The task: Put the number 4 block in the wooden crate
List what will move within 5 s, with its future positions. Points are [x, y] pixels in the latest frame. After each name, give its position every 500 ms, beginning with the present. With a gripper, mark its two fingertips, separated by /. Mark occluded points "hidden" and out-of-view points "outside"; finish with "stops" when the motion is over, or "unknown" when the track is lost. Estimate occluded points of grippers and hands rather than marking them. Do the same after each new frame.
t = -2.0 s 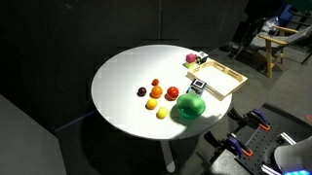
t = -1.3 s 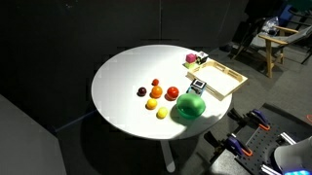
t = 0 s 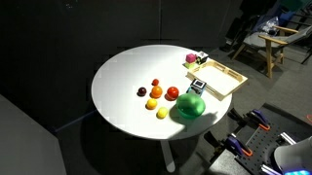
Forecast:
gripper: [240, 44]/[228, 51] [228, 41]/[216, 47] [220, 45]/[208, 51] [212, 48]/[202, 55] [209, 52]/[201, 58] [209, 53]/[201, 59] [208, 56]/[200, 62] [206, 63]/[198, 69] [204, 67]/[196, 74] [199, 73]/[192, 79] [197, 77]/[191, 84]

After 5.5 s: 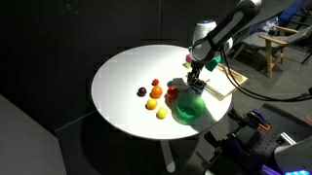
blue, black and white number block: [196, 89] [196, 89] [196, 88] [198, 83] [202, 75] [210, 69] [219, 68] [224, 70] [225, 74] [221, 79] [219, 80]
gripper: [197, 78]/[191, 85] [196, 81]/[191, 86] [194, 82]/[193, 84] [196, 77]/[194, 78] [201, 68]/[199, 69] [209, 63]/[207, 64] [219, 61]/[217, 62] [225, 63]/[223, 64] [224, 69]/[222, 69] [219, 74]/[217, 75] [220, 72]/[214, 75]

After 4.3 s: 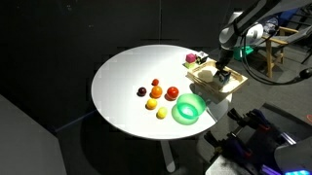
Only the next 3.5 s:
gripper: [220, 72]/[219, 73] [219, 73]/[215, 76] [221, 69]/[213, 73] [220, 64]/[212, 68] [215, 62]/[205, 67] [209, 64]/[199, 69] [210, 65]/[201, 71] [212, 64]/[202, 71]

